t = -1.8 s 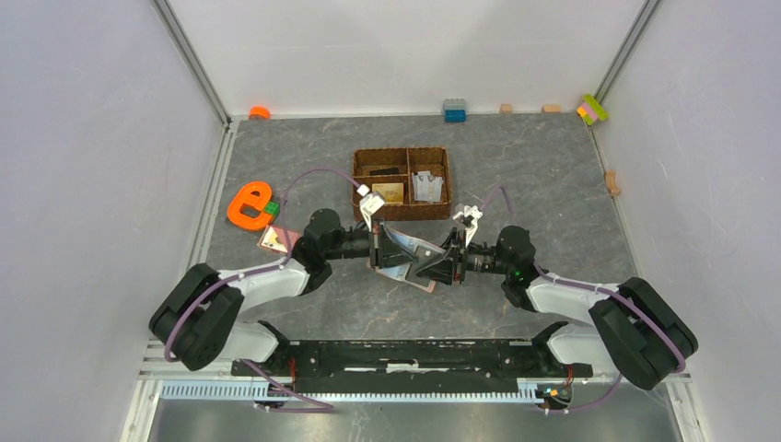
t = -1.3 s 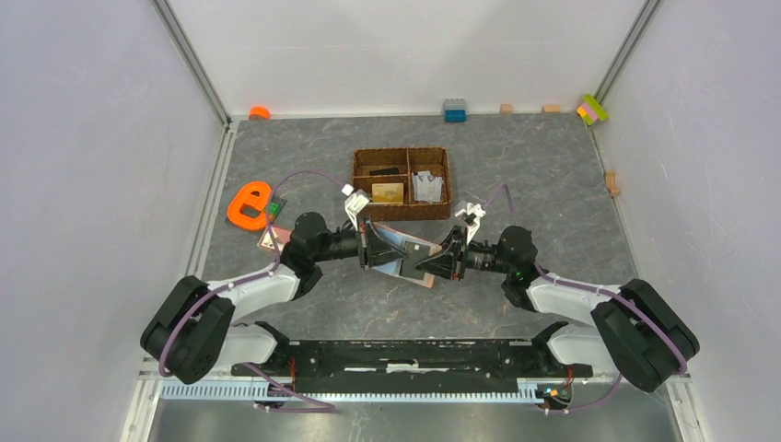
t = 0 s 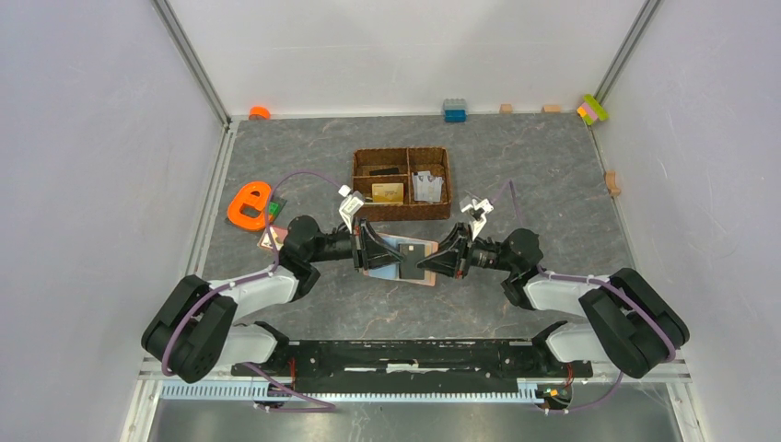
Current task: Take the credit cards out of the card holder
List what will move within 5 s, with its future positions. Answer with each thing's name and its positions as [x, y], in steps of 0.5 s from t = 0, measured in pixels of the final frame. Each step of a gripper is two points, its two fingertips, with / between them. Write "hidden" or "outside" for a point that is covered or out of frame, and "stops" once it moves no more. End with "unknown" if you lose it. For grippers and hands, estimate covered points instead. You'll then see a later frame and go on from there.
tan card holder with blue sleeves: [400, 259] [403, 259] [404, 259] [412, 254] [431, 239] [450, 225] stops
black credit card: [411, 261] [411, 261] [412, 261] [407, 252] [392, 231] [377, 210] [380, 164] [372, 147] [378, 159] [381, 155] [383, 165]
robot's left gripper: [405, 257]/[405, 257] [404, 259]/[404, 259] [405, 258]/[405, 259] [400, 249]/[400, 249] [382, 233]/[382, 233] [366, 210]/[366, 210] [373, 165]/[373, 165] [366, 149]/[366, 149] [371, 162]/[371, 162] [376, 154]/[376, 154] [374, 155]/[374, 152]
robot's right gripper: [416, 263]/[416, 261] [421, 260]/[421, 258] [422, 258]/[422, 256] [429, 251]/[429, 249] [445, 239]/[446, 237] [461, 230]/[463, 229] stops

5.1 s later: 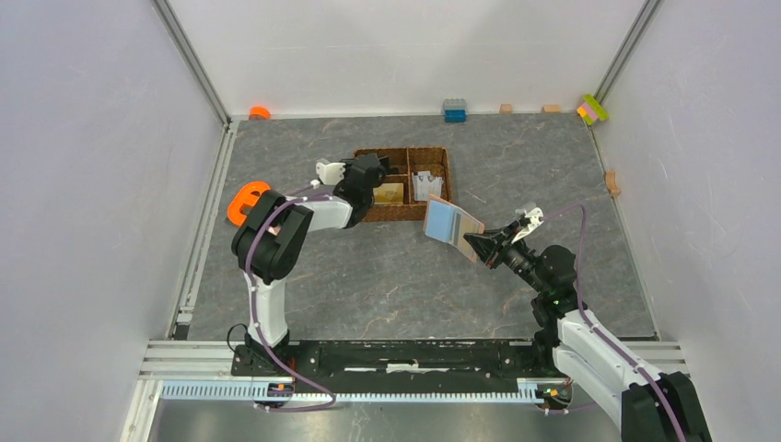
tan card holder with blue sleeves: [453, 227] [453, 227] [446, 228] [444, 228] [443, 229] [442, 230] [440, 235] [437, 240] [436, 237] [434, 229] [431, 223]
gold credit card: [467, 236] [467, 236] [461, 236] [461, 236] [461, 237] [460, 239] [457, 243] [455, 245] [453, 241] [450, 233] [446, 226]
robot's left gripper: [372, 158]/[372, 154] [368, 163]/[370, 158] [412, 169]/[416, 172] [402, 195]/[409, 207] [382, 190]/[397, 201] [372, 205]/[388, 213] [403, 220]/[413, 234] [417, 232]/[418, 234] [427, 239]/[427, 239] [425, 226]/[425, 226] [417, 216]/[417, 216]
robot's right gripper: [465, 234]/[467, 232] [465, 234]/[467, 232] [459, 235]/[461, 234] [459, 234]/[460, 233] [458, 235]/[459, 233] [458, 237]/[459, 236] [455, 242]/[456, 241] stops

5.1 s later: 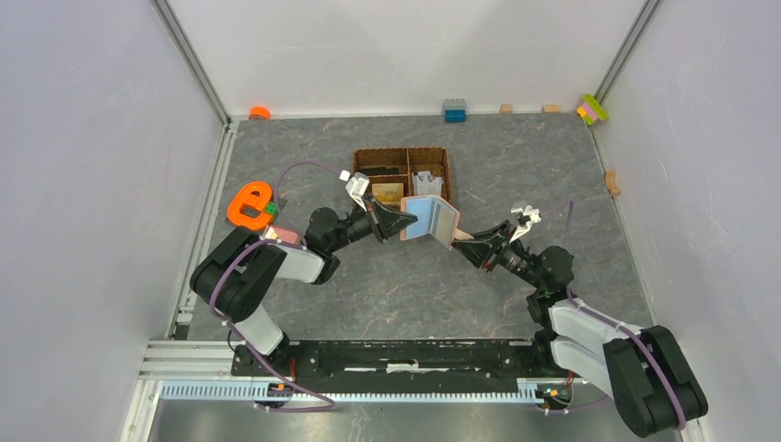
tan card holder with blue sleeves: [430, 221] [430, 218] [431, 214] [426, 220] [423, 236] [424, 253] [428, 252] stops
gold credit card: [445, 223] [446, 220] [447, 217] [441, 219] [432, 235] [425, 252] [425, 252] [431, 251] [432, 250] [424, 250] [419, 247]
robot's left gripper: [417, 216]/[417, 216] [419, 220]/[419, 220] [418, 210]/[418, 210] [413, 213]/[413, 213] [421, 242]/[421, 242] [422, 250]/[422, 250] [421, 250]/[421, 250] [413, 250]/[428, 250] [408, 247]/[432, 246] [419, 250]/[427, 250] [417, 241]/[417, 241]
robot's right gripper: [452, 241]/[455, 237] [452, 239]/[453, 238] [452, 229]/[453, 228] [441, 215]/[443, 214] [436, 241]/[439, 240] [430, 248]/[440, 245] [434, 250]/[443, 247] [440, 247]/[443, 247] [441, 247]/[444, 246] [440, 247]/[442, 246] [449, 234]/[460, 232]

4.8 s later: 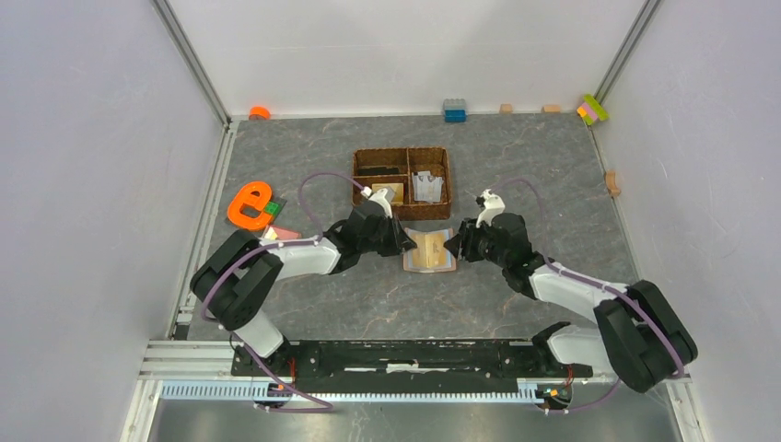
tan card holder with blue sleeves: [430, 250] [432, 241] [429, 239] [427, 241] [434, 242] [431, 236] [434, 233] [433, 233] [430, 234] [435, 240] [437, 241]
gold credit card: [419, 250] [419, 241] [416, 239] [416, 241] [422, 242] [420, 236] [423, 233] [426, 233] [429, 233] [435, 240] [436, 242]
second gold credit card: [437, 250] [440, 241] [438, 238] [438, 239] [445, 240] [443, 235] [448, 232] [449, 232] [448, 233] [454, 240] [457, 242]
robot's left gripper: [415, 245]/[415, 245] [417, 235]/[417, 235] [413, 233]/[413, 233] [414, 235]/[414, 235] [419, 235]/[419, 235] [415, 231]/[415, 231] [418, 227]/[418, 227] [420, 226]/[421, 226] [416, 227]/[416, 227] [426, 233]/[426, 233] [429, 236]/[429, 236]
robot's right gripper: [445, 243]/[456, 241] [452, 227]/[462, 223] [445, 232]/[454, 226] [431, 247]/[437, 242] [429, 242]/[433, 238] [429, 245]/[431, 242] [432, 245]/[432, 244] [435, 244]/[435, 244] [440, 243]/[440, 243] [438, 248]/[438, 244] [437, 249]/[438, 245]

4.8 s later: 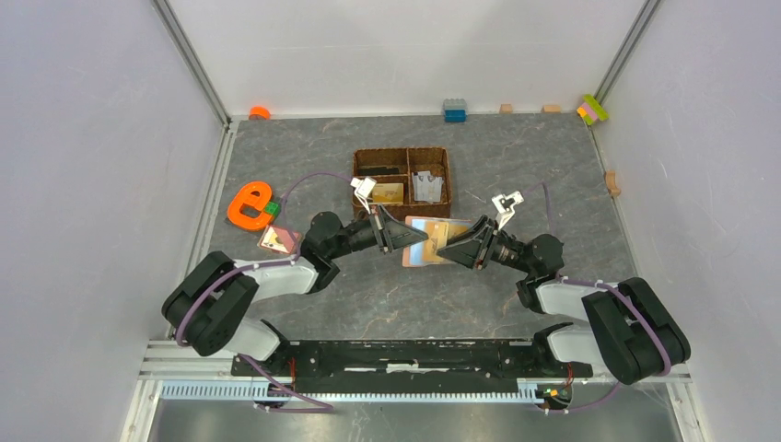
tan card holder with blue sleeves: [437, 242] [438, 241] [425, 232] [404, 226] [377, 219] [346, 212] [332, 215] [320, 217] stops
gold credit card: [436, 242] [437, 242] [444, 233] [456, 228] [461, 222] [444, 208] [413, 200] [387, 193] hidden hidden hidden
second gold credit card: [456, 242] [459, 242] [441, 231] [423, 221] [393, 212] [360, 201] [344, 203] [331, 205] stops
robot's left gripper: [428, 235]/[428, 235] [428, 234]/[428, 234] [414, 225]/[414, 225] [399, 219]/[399, 219] [374, 216]/[374, 216] [339, 211]/[339, 211] [316, 214]/[317, 214] stops
robot's right gripper: [437, 250]/[438, 245] [438, 247]/[438, 247] [443, 241]/[443, 241] [456, 235]/[456, 235] [464, 232]/[464, 232] [449, 214]/[449, 214] [409, 192]/[409, 192] [398, 185]/[398, 185] [391, 179]/[391, 179] [391, 182]/[391, 182] [389, 189]/[390, 178]

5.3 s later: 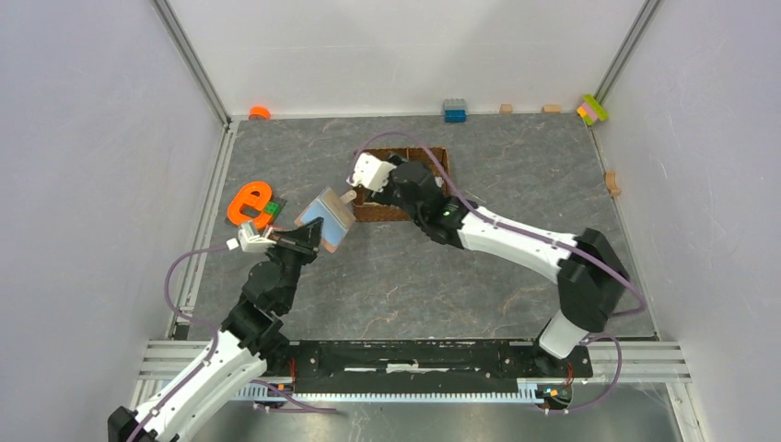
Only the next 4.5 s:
tan card holder with blue sleeves: [325, 220] [366, 231] [389, 225] [403, 225] [406, 226] stops
second gold credit card: [338, 209] [380, 225] [406, 219] [422, 220] [427, 221] [430, 223] [429, 224] [427, 225] stops
robot's left gripper: [319, 218]/[320, 218] [359, 224]/[360, 224] [383, 221]/[383, 221] [390, 220]/[390, 220] [391, 221]/[391, 221] [397, 221]/[397, 221] [369, 216]/[379, 210] [396, 225]/[402, 226] [413, 233]/[420, 236] [418, 233]/[420, 233]
robot's right gripper: [389, 182]/[402, 161] [416, 216]/[449, 199] [431, 227]/[455, 215] [428, 238]/[440, 222] [435, 236]/[437, 226] [434, 234]/[434, 232] [432, 235]/[432, 234] stops

